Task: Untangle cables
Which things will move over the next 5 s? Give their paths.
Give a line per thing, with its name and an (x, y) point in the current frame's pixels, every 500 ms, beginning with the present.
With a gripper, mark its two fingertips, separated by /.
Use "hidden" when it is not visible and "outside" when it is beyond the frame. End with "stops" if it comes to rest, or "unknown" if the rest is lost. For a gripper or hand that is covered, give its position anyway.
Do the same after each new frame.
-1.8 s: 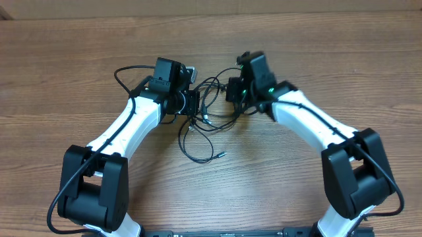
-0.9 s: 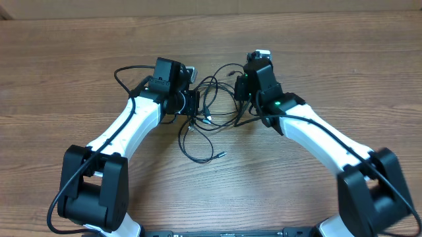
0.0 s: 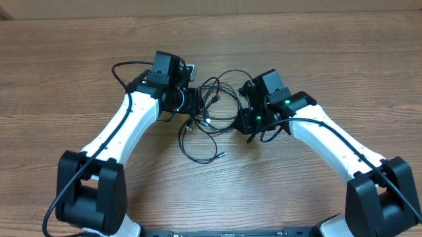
thin short black cable: (212, 105) (212, 105) (212, 105) (213, 105) (213, 99) (213, 90) (209, 76) (209, 65) (206, 66) (177, 58) (136, 76)
coiled black USB cable: (225, 101) (225, 102) (226, 102) (226, 102) (223, 103) (219, 105) (216, 104) (220, 98) (226, 99) stops
robot's left gripper: (189, 104)/(203, 104) (180, 106)/(196, 104) (173, 93)/(185, 87) (194, 105)/(202, 100) (201, 105)/(201, 105) (198, 82)/(198, 82) (210, 47)/(210, 47) (197, 28)/(197, 28) (188, 31)/(188, 31) (154, 24)/(154, 24) (106, 38)/(107, 38)
robot's right gripper: (236, 126)/(241, 125) (243, 126)/(256, 125) (241, 127)/(268, 124) stops

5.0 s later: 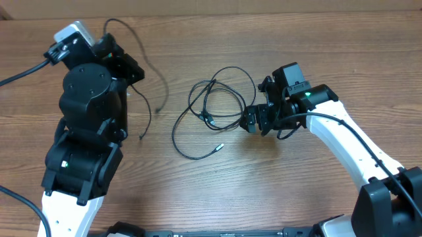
thin short black cable: (136, 76) (99, 89) (92, 107) (80, 117) (80, 123) (85, 124) (87, 125) (87, 125) (87, 125) (88, 125) (91, 126)
robot's left gripper: (106, 38)/(107, 38) (68, 45)/(68, 44) (43, 66)/(43, 66) (34, 115)/(34, 115) (31, 149)/(52, 127) (35, 132)/(61, 109) (72, 120)/(77, 115) (84, 135)/(90, 115) (103, 130)/(100, 109) (98, 131)/(92, 109) (100, 131)/(99, 125)

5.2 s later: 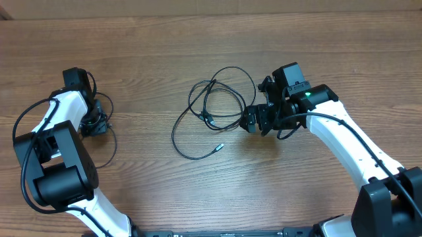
thin short black cable: (92, 127) (73, 112) hidden (40, 74) (58, 87) (60, 92) stops
robot's left gripper: (98, 128)/(98, 128) (66, 123)/(66, 123) (11, 87)/(12, 87) (28, 74)/(28, 74) (60, 99)/(66, 95) (46, 105)/(66, 93) (52, 85)/(69, 73) (107, 102)/(121, 89) (151, 123)/(167, 115) (174, 142)/(190, 137) (193, 153)/(204, 151)

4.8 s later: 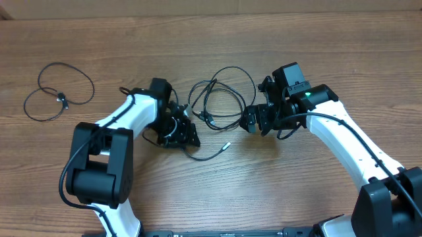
robot's left gripper: (186, 148)/(199, 145) (197, 157)/(206, 156) (197, 157)/(204, 156) (190, 142)/(201, 142) (190, 150)/(190, 150) (181, 142)/(182, 142) (162, 137)/(171, 136) (146, 136)/(177, 133) (145, 132)/(175, 129) stops
robot's right gripper: (243, 125)/(270, 122) (243, 125)/(270, 122) (243, 125)/(270, 122) (243, 125)/(270, 122) (241, 124)/(268, 122) (240, 124)/(244, 123) (222, 120)/(235, 119) (204, 125)/(222, 124) (200, 115)/(215, 114) (208, 110)/(213, 110) (213, 116)/(216, 116)

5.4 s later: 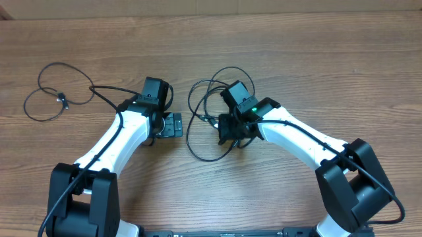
black cable with silver plugs: (211, 118) (211, 132) (211, 137) (211, 138) (213, 138) (213, 138) (213, 138) (213, 138) (215, 138) (217, 139) (221, 140)
coiled black USB cable: (228, 101) (226, 111) (224, 115) (224, 115) (226, 115) (226, 115) (226, 115) (226, 115) (228, 117) (231, 118) (234, 119)
robot's left gripper: (145, 132)/(176, 129) (145, 132)/(176, 129) (145, 132)/(176, 129) (145, 132)/(176, 129) (146, 132)/(176, 129) (146, 132)/(176, 128) (157, 123)/(185, 119) (171, 118)/(186, 116) (181, 118)/(187, 118) (187, 120)/(187, 120) (203, 127)/(208, 128)
robot's right gripper: (224, 132)/(225, 132) (249, 158)/(252, 157) (246, 145)/(270, 141) (234, 139)/(259, 136) (220, 119)/(246, 116) (226, 122)/(226, 122) (226, 122)/(226, 122) (226, 122)/(226, 122) (227, 124)/(227, 124) (230, 120)/(230, 120) (226, 106)/(226, 106)

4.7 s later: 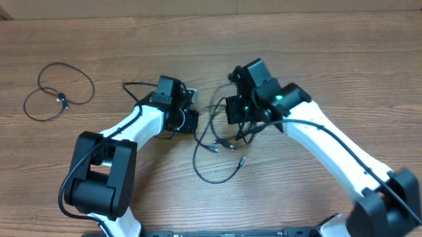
robot's left gripper: (198, 125)/(199, 125) (198, 128)/(209, 130) (197, 127)/(209, 129) (191, 126)/(211, 129) (178, 123)/(200, 124) (179, 123)/(198, 124) (181, 125)/(195, 125) (185, 124)/(194, 125) (187, 124)/(198, 124) (192, 124)/(202, 124) (192, 123)/(202, 124)
robot's right gripper: (229, 111)/(229, 111) (222, 105)/(222, 105) (224, 116)/(224, 116) (215, 121)/(238, 118) (248, 114)/(265, 120) (254, 126)/(266, 130) (255, 131)/(268, 134) (254, 116)/(267, 119) (256, 112)/(267, 114) (261, 114)/(263, 114) (258, 109)/(264, 111)

